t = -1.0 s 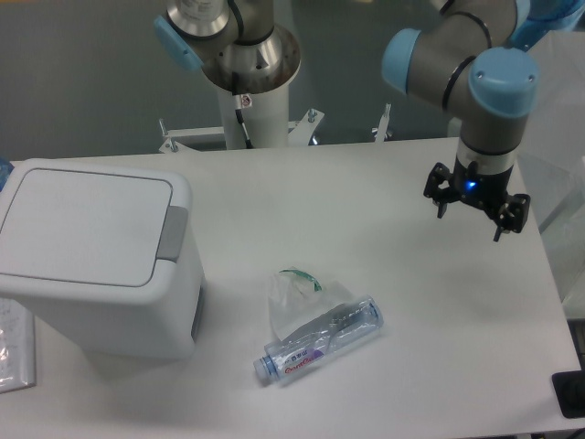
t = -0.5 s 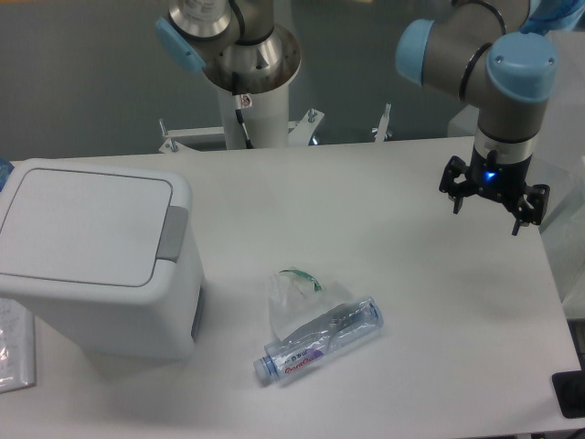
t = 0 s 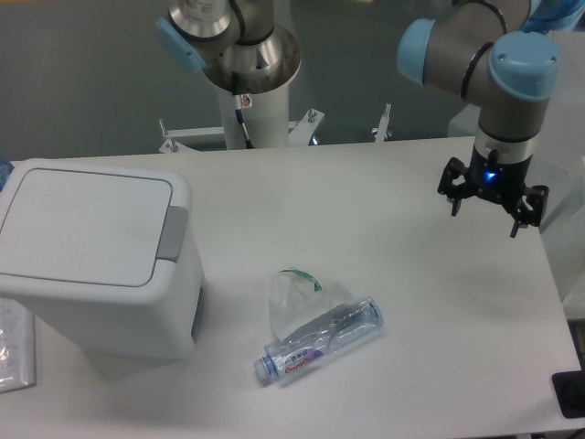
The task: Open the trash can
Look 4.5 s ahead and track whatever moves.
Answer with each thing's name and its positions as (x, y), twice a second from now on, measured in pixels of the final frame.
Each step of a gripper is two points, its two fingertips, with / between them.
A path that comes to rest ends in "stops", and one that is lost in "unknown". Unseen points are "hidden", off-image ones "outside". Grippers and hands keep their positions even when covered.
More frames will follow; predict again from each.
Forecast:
white trash can lid: (84, 227) (84, 227) (84, 227) (84, 227) (84, 227) (84, 227) (84, 227) (39, 198) (10, 183) (6, 188)
gripper: (515, 230)/(460, 211) (498, 249)/(439, 236) (448, 260)/(385, 246) (333, 259)/(268, 229) (286, 239)/(223, 207) (242, 251)/(183, 216) (232, 264)/(173, 229) (237, 269)/(179, 235) (242, 272)/(184, 240) (255, 266)/(192, 233)

